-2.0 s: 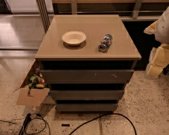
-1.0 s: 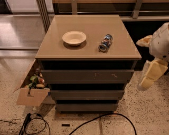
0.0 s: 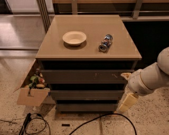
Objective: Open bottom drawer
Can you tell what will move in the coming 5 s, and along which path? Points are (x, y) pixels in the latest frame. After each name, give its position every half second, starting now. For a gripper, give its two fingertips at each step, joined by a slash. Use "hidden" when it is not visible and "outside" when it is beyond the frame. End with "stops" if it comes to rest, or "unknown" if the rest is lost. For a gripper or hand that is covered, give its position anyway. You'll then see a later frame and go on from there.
robot gripper: (121, 75)/(118, 112) (120, 80)/(117, 114) (119, 84)/(117, 117) (119, 89)/(117, 121) (121, 94)/(119, 124) (119, 97)/(117, 127) (109, 99)/(111, 128) (108, 99)/(110, 129) (105, 102)/(103, 132) (103, 105)/(98, 133) (103, 103)/(97, 130)

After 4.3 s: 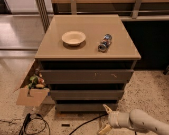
robot gripper: (103, 105)/(98, 134) (103, 104)/(97, 131) (103, 103)/(96, 128) (104, 102)/(96, 125) (105, 102)/(97, 125) (105, 103)/(98, 125) (103, 99)/(95, 118) (102, 101)/(95, 120) (101, 102)/(95, 121) (99, 100)/(93, 119) (98, 100)/(91, 118)

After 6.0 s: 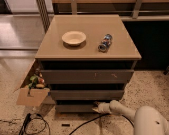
gray drawer: (86, 107) (86, 107) (86, 108) (86, 109) (86, 110) (86, 110) (86, 110) (86, 111) (85, 112) (85, 113) (86, 114)
robot gripper: (94, 103)/(92, 108) (93, 104)/(92, 109) (93, 105)/(92, 110) (93, 108)/(92, 112) (93, 108)/(92, 113) (93, 108)/(92, 113) (97, 103)/(92, 118) (97, 106)/(93, 119) (97, 109)/(93, 120) (98, 112)/(95, 121) (99, 116)/(97, 122)

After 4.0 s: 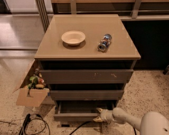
gray drawer: (85, 112) (85, 113) (86, 114) (86, 114) (86, 114) (86, 113) (86, 113) (86, 113) (85, 115) (85, 116) (85, 117)
robot gripper: (97, 109)/(93, 120) (98, 112)/(95, 121) (99, 116)/(97, 122) (100, 117)/(98, 123) (100, 116)/(97, 123) (101, 112)/(98, 127) (103, 108)/(98, 131) (102, 112)/(98, 130) (101, 117)/(98, 128) (100, 120)/(99, 127) (100, 123)/(98, 129)

